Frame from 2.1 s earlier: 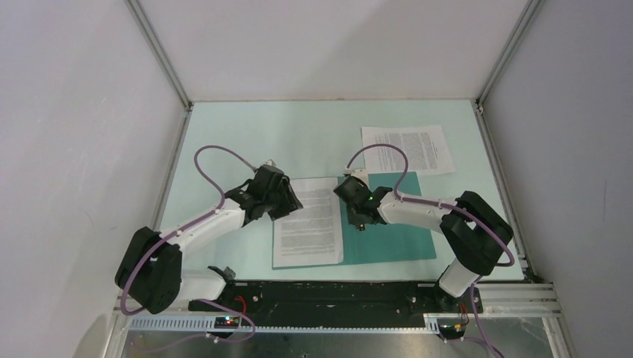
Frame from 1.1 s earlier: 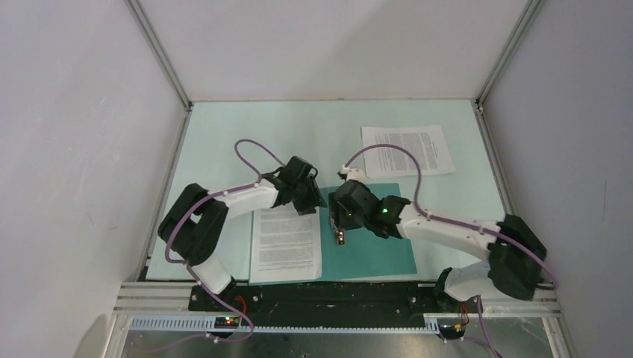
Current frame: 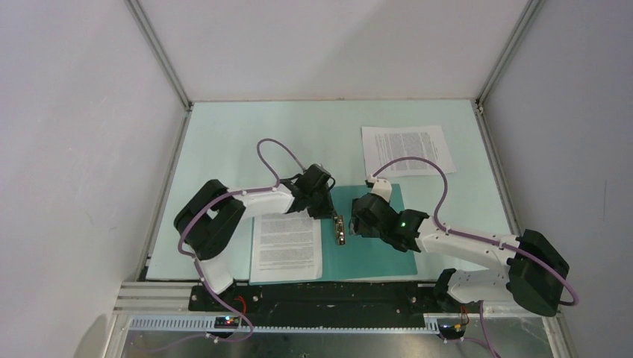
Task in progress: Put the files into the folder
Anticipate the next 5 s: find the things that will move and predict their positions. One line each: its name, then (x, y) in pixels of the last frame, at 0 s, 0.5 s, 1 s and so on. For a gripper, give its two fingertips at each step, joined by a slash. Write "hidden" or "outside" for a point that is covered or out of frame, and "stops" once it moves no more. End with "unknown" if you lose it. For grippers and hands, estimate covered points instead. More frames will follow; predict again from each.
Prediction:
robot's left gripper: (331, 216)/(336, 215) (331, 217)/(335, 216) (325, 217)/(332, 216) (326, 217)/(330, 217) (332, 218)/(332, 218) (325, 220)/(325, 220) stops
robot's right gripper: (351, 224)/(367, 224) (353, 223)/(369, 224) (354, 224)/(370, 226) (354, 224)/(370, 225) (354, 225)/(370, 227) (343, 234)/(356, 233) (330, 244)/(339, 243) (328, 241)/(332, 240) stops

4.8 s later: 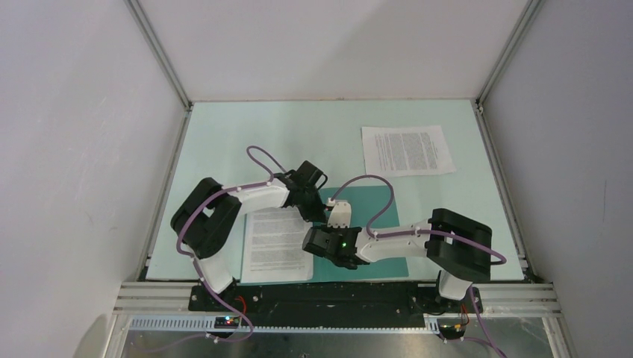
robot's left gripper: (325, 222)/(325, 222) (326, 222)/(326, 222) (325, 220)/(326, 219) (308, 208)/(329, 202) (286, 200)/(308, 192) (282, 197)/(305, 190) (280, 197)/(305, 190) (301, 161)/(327, 153) (341, 148)/(363, 140) (364, 152)/(383, 143) (378, 153)/(394, 140)
robot's right gripper: (332, 242)/(332, 242) (342, 242)/(342, 242) (343, 234)/(348, 234) (340, 220)/(348, 220) (331, 244)/(332, 244) (326, 225)/(327, 225) (319, 213)/(320, 213) (360, 162)/(374, 170) (447, 141)/(458, 161) (458, 153)/(466, 174) (453, 149)/(461, 170)

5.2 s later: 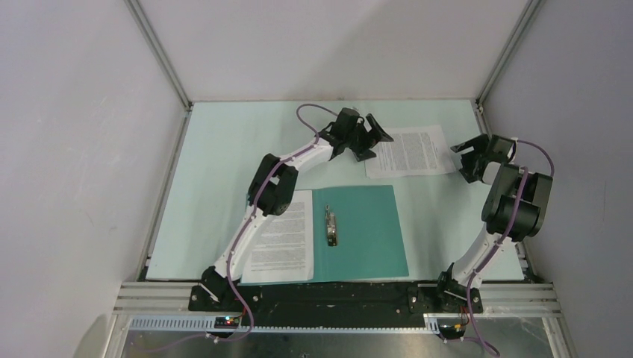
stack of printed white sheets: (407, 151) (407, 151) (405, 151) (403, 150) (401, 149) (400, 148) (397, 146) (371, 139) (350, 197) (351, 236) (347, 222)
robot's left gripper: (377, 155)/(393, 140) (378, 155)/(393, 138) (378, 156)/(392, 140) (377, 157)/(390, 139) (377, 157)/(390, 139) (377, 157)/(390, 139) (350, 145)/(367, 129) (288, 120)/(307, 111) (283, 147)/(300, 139) (298, 176)/(316, 169) (302, 210)/(323, 204)
robot's right gripper: (453, 148)/(461, 168) (448, 147)/(458, 166) (438, 150)/(448, 167) (437, 155)/(449, 173) (433, 154)/(442, 170) (432, 163)/(434, 166) (427, 144)/(427, 144) (379, 124)/(379, 124) (380, 181)/(380, 181) (392, 225)/(392, 225) (386, 199)/(386, 199)

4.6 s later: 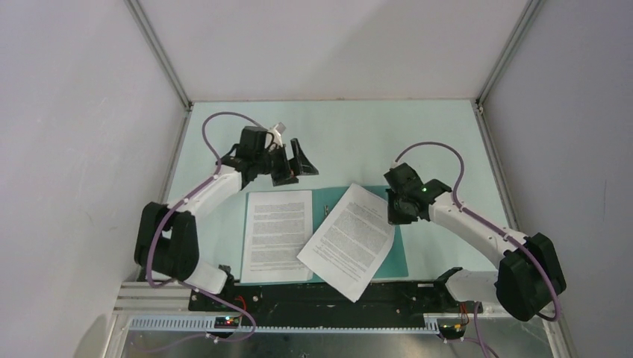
stack of printed white sheets: (351, 241) (346, 218) (341, 213) (337, 213) (335, 212) (338, 209) (339, 191) (346, 171) (351, 166) (353, 170) (365, 189)
robot's left gripper: (299, 180)/(317, 172) (301, 215)/(323, 210) (306, 194)/(328, 193) (310, 185)/(329, 189) (323, 178)/(333, 182) (330, 183)/(330, 183) (335, 171)/(335, 171) (334, 152)/(334, 152) (333, 143)/(333, 143) (332, 139)/(332, 139) (319, 165)/(332, 162)
robot's right gripper: (392, 222)/(392, 222) (384, 196)/(384, 196) (374, 191)/(374, 191) (369, 191)/(369, 191) (370, 189)/(370, 189) (367, 186)/(386, 185) (375, 181)/(391, 184) (379, 169)/(388, 162) (373, 172)/(376, 158) (373, 175)/(373, 175) (381, 186)/(381, 186)

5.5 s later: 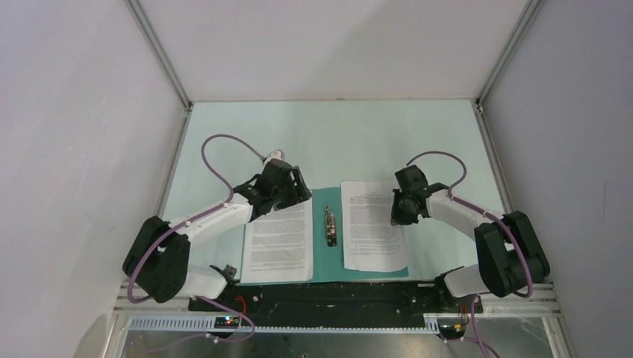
stack of printed white sheets: (373, 226) (367, 225) (361, 224) (360, 224) (360, 227) (360, 230) (363, 230) stops
robot's left gripper: (292, 200)/(310, 194) (281, 220)/(299, 212) (281, 220)/(298, 211) (281, 221)/(298, 212) (281, 221)/(298, 213) (281, 221)/(298, 213) (281, 220)/(300, 211) (281, 219)/(302, 210) (297, 214)/(319, 212) (323, 240)/(336, 242) (303, 232)/(311, 230)
robot's right gripper: (393, 223)/(393, 223) (387, 220)/(387, 220) (381, 219)/(381, 219) (379, 217)/(379, 217) (381, 221)/(381, 221) (378, 224)/(378, 224) (379, 224)/(379, 224) (375, 223)/(397, 223) (388, 193)/(408, 200) (367, 183)/(376, 185) (345, 201)/(355, 202)

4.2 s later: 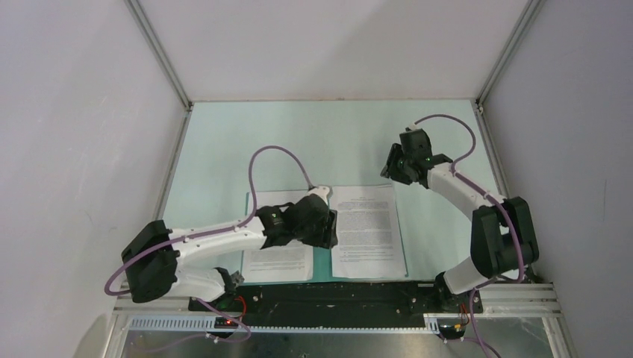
robot's left gripper: (319, 236)/(336, 240) (322, 239)/(331, 239) (299, 226)/(305, 224) (294, 229)/(298, 227) (296, 229)/(300, 227) (296, 229)/(300, 227) (295, 229)/(300, 227) (295, 229)/(304, 225) (312, 221)/(319, 219) (316, 226)/(321, 225) (319, 226)/(323, 226)
robot's right gripper: (382, 174)/(392, 177) (356, 193)/(365, 194) (335, 213)/(344, 213) (331, 221)/(340, 220) (333, 223)/(336, 223) (334, 225)/(334, 225) (334, 231)/(334, 231) (333, 232)/(333, 232) (330, 232)/(330, 232) stops

